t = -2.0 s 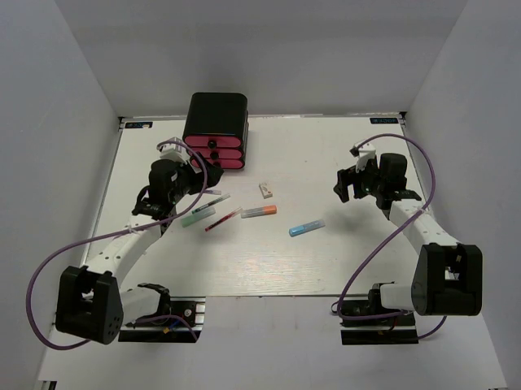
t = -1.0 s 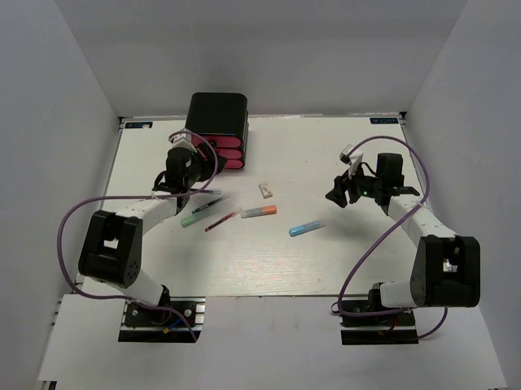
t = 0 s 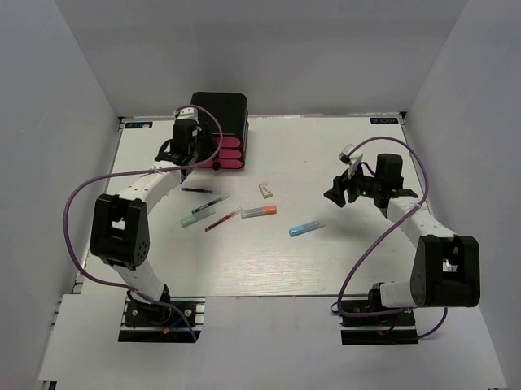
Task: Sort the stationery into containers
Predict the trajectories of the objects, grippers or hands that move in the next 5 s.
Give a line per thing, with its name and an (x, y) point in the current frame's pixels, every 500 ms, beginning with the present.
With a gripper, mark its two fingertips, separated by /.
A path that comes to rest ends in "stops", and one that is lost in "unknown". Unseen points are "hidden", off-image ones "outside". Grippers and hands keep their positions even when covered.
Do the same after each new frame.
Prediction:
small white eraser: (265, 190) (265, 190) (265, 190) (265, 190) (265, 190) (265, 190) hidden hidden (256, 166) (229, 145) (215, 138)
robot's left gripper: (203, 150)/(217, 146) (208, 148)/(216, 147) (207, 148)/(215, 147) (204, 160)/(212, 159) (196, 164)/(217, 161) (184, 177)/(206, 172) (180, 199)/(201, 192) stops
robot's right gripper: (324, 193)/(335, 182) (324, 196)/(335, 184) (324, 197)/(334, 186) (323, 198)/(334, 186) (312, 202)/(322, 187) (274, 182)/(286, 171) (260, 187)/(275, 177) (263, 189)/(269, 186) (254, 167)/(258, 160) (226, 147)/(229, 139) (212, 140)/(215, 132)

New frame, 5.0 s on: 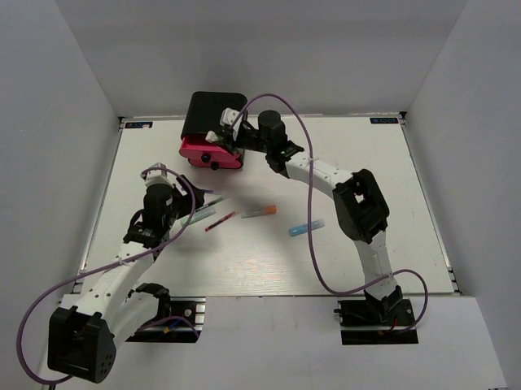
pink drawer with black knob: (209, 149) (209, 149) (209, 149) (211, 146) (211, 140) stops
small white eraser: (214, 138) (217, 149) (217, 148) (218, 145) hidden hidden hidden hidden hidden hidden hidden
robot's left gripper: (182, 201)/(201, 191) (186, 194)/(201, 187) (200, 172)/(200, 172) (206, 161)/(207, 160) (209, 150)/(210, 149) (205, 158)/(216, 153) (205, 161)/(218, 157) (204, 161)/(217, 157) (207, 156)/(215, 154) (208, 157)/(216, 155) (206, 171)/(213, 169)
robot's right gripper: (212, 142)/(215, 133) (211, 147)/(217, 130) (236, 134)/(236, 134) (265, 161)/(265, 161) (271, 162)/(271, 162) (274, 166)/(274, 166) (274, 169)/(275, 169) (276, 168)/(276, 168) (276, 168)/(276, 168) (276, 169)/(276, 168) (273, 175)/(276, 168)

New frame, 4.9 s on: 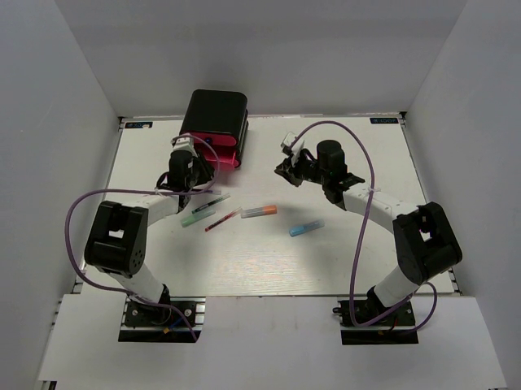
orange highlighter: (259, 212) (259, 212) (259, 212) (258, 212) (253, 203) (227, 146) (217, 135) (215, 140) (214, 146) (213, 152) (212, 157)
robot's left gripper: (206, 170)/(213, 168) (200, 167)/(219, 163) (184, 172)/(206, 167) (177, 195)/(198, 188) (179, 197)/(199, 189) (181, 203)/(200, 193) (181, 204)/(199, 194) (181, 208)/(199, 198) (181, 208)/(199, 198) (181, 209)/(199, 198) (184, 211)/(199, 202)
robot's right gripper: (275, 170)/(276, 168) (271, 208)/(269, 189) (269, 222)/(264, 208) (266, 218)/(263, 206) (263, 206)/(262, 200) (233, 136)/(234, 129) (211, 148)/(213, 142) (212, 149)/(213, 143) (216, 157)/(218, 151) (217, 161)/(219, 152) (218, 149)/(220, 140)

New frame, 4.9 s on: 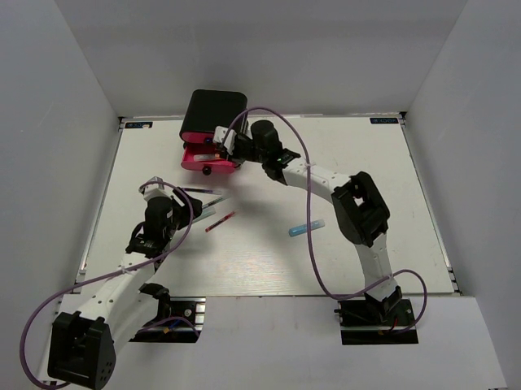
green highlighter: (198, 217) (198, 217) (198, 217) (198, 217) (198, 215) (198, 211) (199, 210) (199, 210) (199, 213) (199, 215) (202, 187)
robot's left gripper: (183, 211)/(200, 202) (191, 214)/(198, 208) (191, 216)/(198, 203) (191, 229)/(197, 220) (192, 224)/(198, 212) (193, 223)/(198, 211) (193, 219)/(199, 206) (195, 218)/(201, 204) (198, 219)/(202, 211) (201, 220)/(204, 215) (203, 184)/(206, 178)
robot's right gripper: (217, 152)/(219, 143) (234, 159)/(234, 159) (254, 178)/(254, 176) (264, 179)/(264, 178) (270, 185)/(271, 184) (272, 188)/(273, 187) (274, 190)/(274, 189) stops

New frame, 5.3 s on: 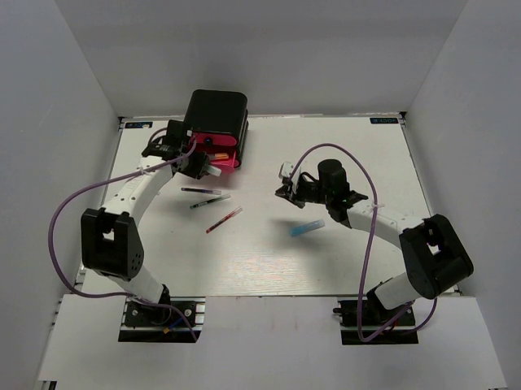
green highlighter: (204, 167) (209, 153) (210, 152) (208, 155) (207, 164) stops
blue highlighter: (307, 228) (307, 228) (307, 228) (307, 228) (307, 228) (307, 228) (307, 228) (306, 225) (281, 195) (248, 167) (229, 162)
robot's left gripper: (206, 171)/(208, 165) (210, 153)/(212, 147) (211, 155)/(213, 149) (210, 155)/(213, 146) (210, 150)/(210, 150) (202, 199)/(206, 194) (196, 210)/(206, 199) (187, 218)/(201, 203) (185, 233)/(199, 216) stops
robot's right gripper: (275, 193)/(276, 192) (277, 195)/(277, 194) (277, 195)/(277, 194) (277, 195)/(278, 194) (277, 195)/(278, 194) (279, 200)/(282, 191) (300, 230)/(298, 209) (301, 226)/(298, 217) (284, 200)/(282, 195) (223, 165)/(223, 159) (202, 154)/(202, 148)

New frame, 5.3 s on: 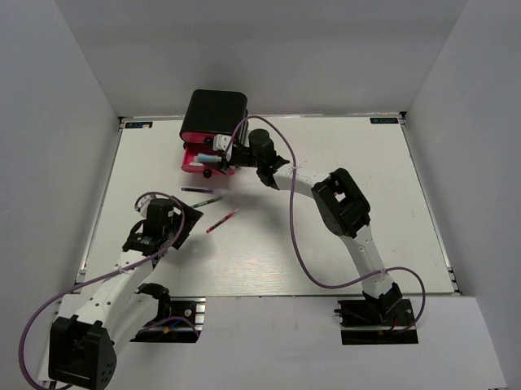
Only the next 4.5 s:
pink drawer with black knob: (209, 160) (209, 160) (210, 159) (212, 155) (217, 154) (217, 153) (219, 152) stops
orange highlighter: (211, 158) (211, 158) (212, 157) (214, 151) (217, 148) (217, 148) hidden hidden hidden hidden
blue highlighter: (217, 159) (210, 156) (208, 155) (209, 151) hidden hidden hidden hidden hidden hidden
robot's left gripper: (188, 232)/(201, 214) (198, 216)/(203, 210) (206, 186)/(209, 183) (207, 174)/(213, 169) (208, 170)/(215, 164) (210, 173)/(214, 169) (200, 170)/(211, 156) (201, 168)/(211, 154) (203, 169)/(212, 152) (206, 170)/(212, 152)
robot's right gripper: (204, 164)/(206, 149) (228, 150)/(228, 148) (277, 179)/(277, 179) (284, 178)/(284, 178) (286, 180)/(286, 180) (286, 182)/(286, 182) (286, 183)/(286, 183) (287, 186)/(287, 186) stops

